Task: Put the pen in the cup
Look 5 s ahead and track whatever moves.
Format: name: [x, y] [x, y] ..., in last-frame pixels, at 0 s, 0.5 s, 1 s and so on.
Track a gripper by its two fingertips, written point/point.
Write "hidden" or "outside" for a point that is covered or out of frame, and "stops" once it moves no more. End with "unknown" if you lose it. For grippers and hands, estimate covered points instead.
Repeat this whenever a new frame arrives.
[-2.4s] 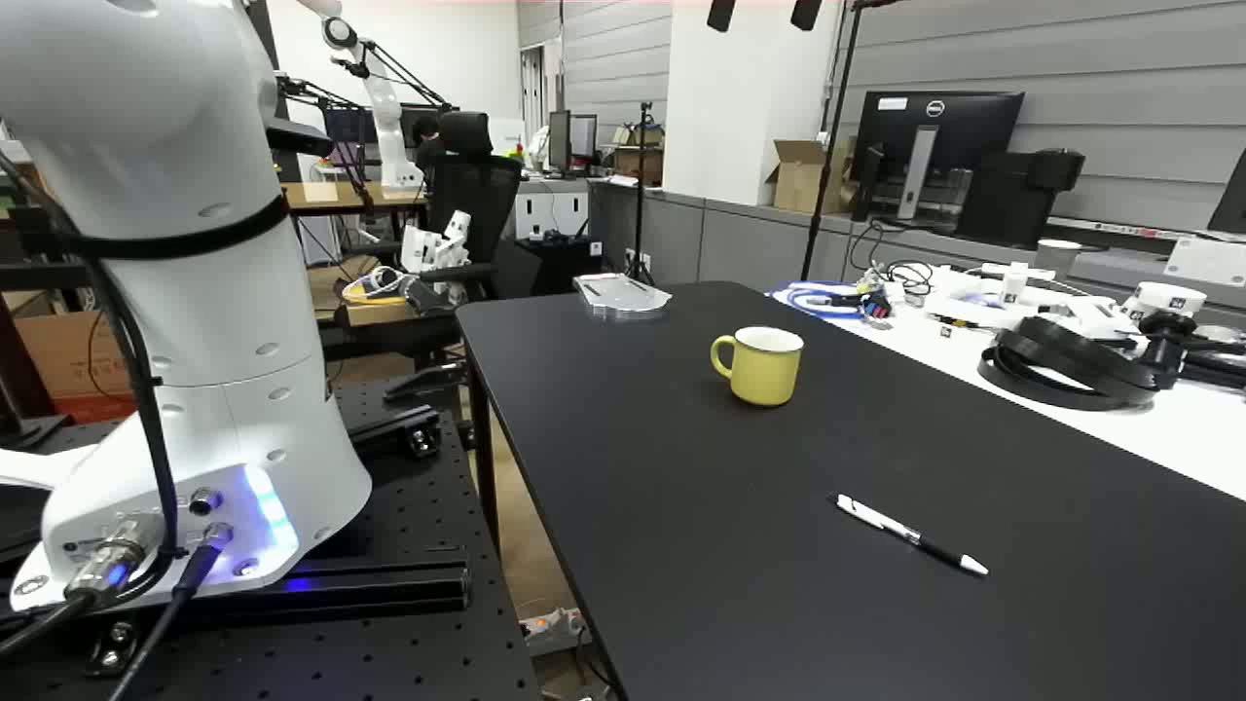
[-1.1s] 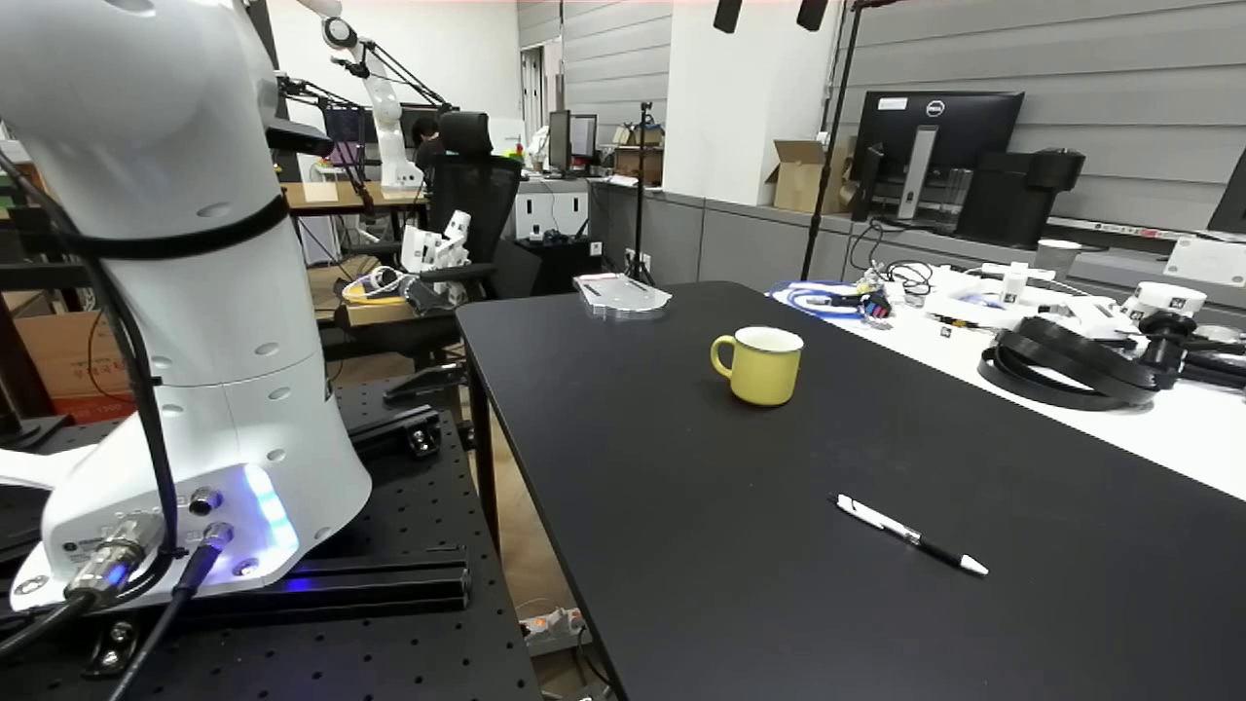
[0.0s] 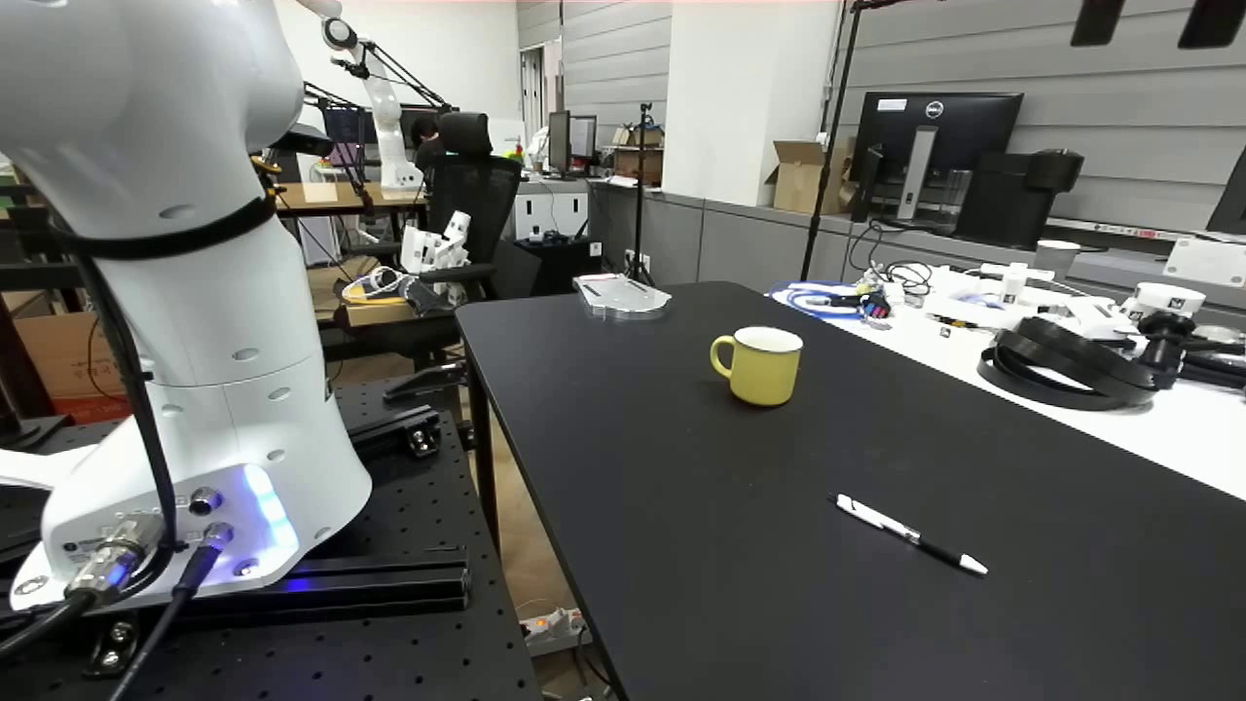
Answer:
gripper: [1201, 40]/[1093, 40] [1219, 214]/[1168, 183] [1097, 332]/[1106, 302] [1018, 388]/[1041, 362] [998, 414]/[1022, 386] [986, 437]/[1013, 408] [945, 542]/[985, 512] [930, 570]/[973, 541] [928, 575]/[966, 543] [944, 571]/[962, 554] [951, 568]/[960, 561]

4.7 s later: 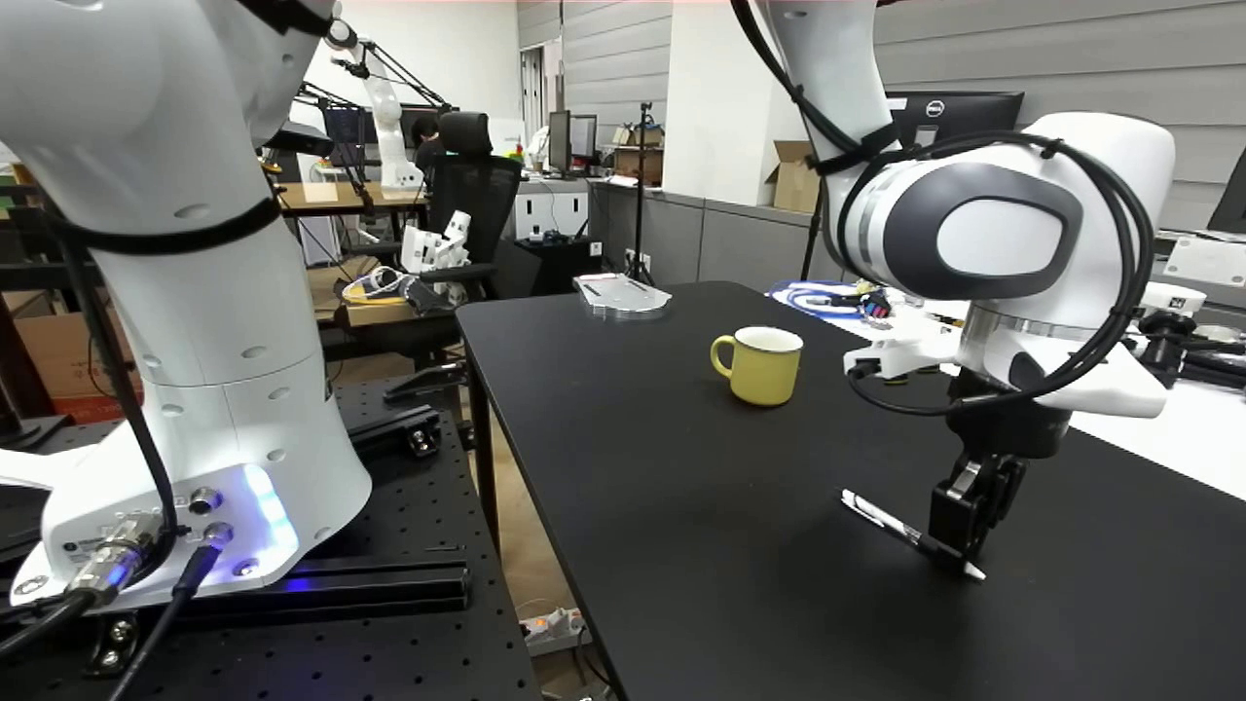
black and white pen: [913, 535] [911, 528] [926, 456] [941, 381] [960, 333] [925, 293] [884, 290] [835, 283] [818, 286] stops
gripper: [951, 569]/[960, 560] [950, 561]/[959, 554] [946, 476]/[953, 469] [983, 388]/[985, 382] [1006, 328]/[1004, 322] [966, 282]/[965, 277] [919, 283]/[918, 278] [874, 277]/[873, 273] [856, 282]/[855, 278] stops

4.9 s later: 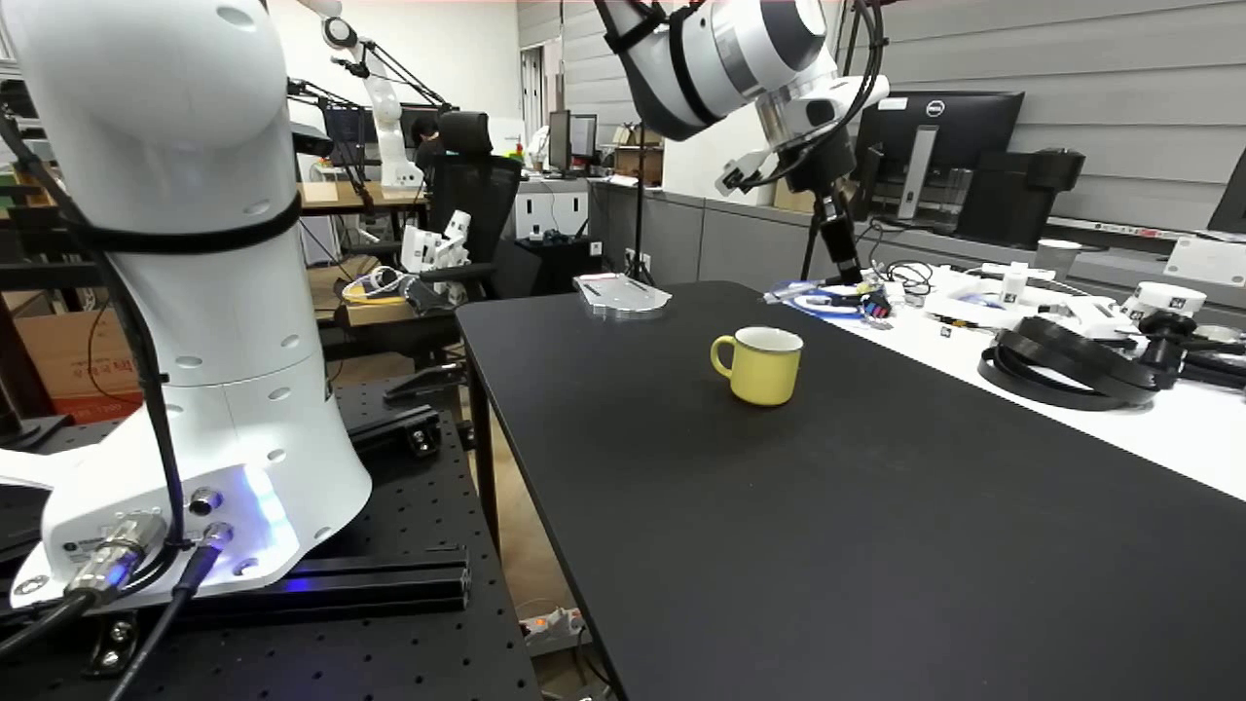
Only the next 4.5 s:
black and white pen: [816, 286] [827, 279] [823, 282] [817, 299] [811, 312] [804, 325] [797, 337] [790, 347] stops
gripper: [855, 281]/[855, 277] [865, 268]/[863, 263] [861, 272]/[859, 267] [857, 285]/[855, 280] [851, 297]/[849, 292] [840, 314]/[838, 309] [833, 325]/[832, 320] [828, 330]/[826, 318] [839, 311]/[836, 288] [852, 295]/[848, 273]

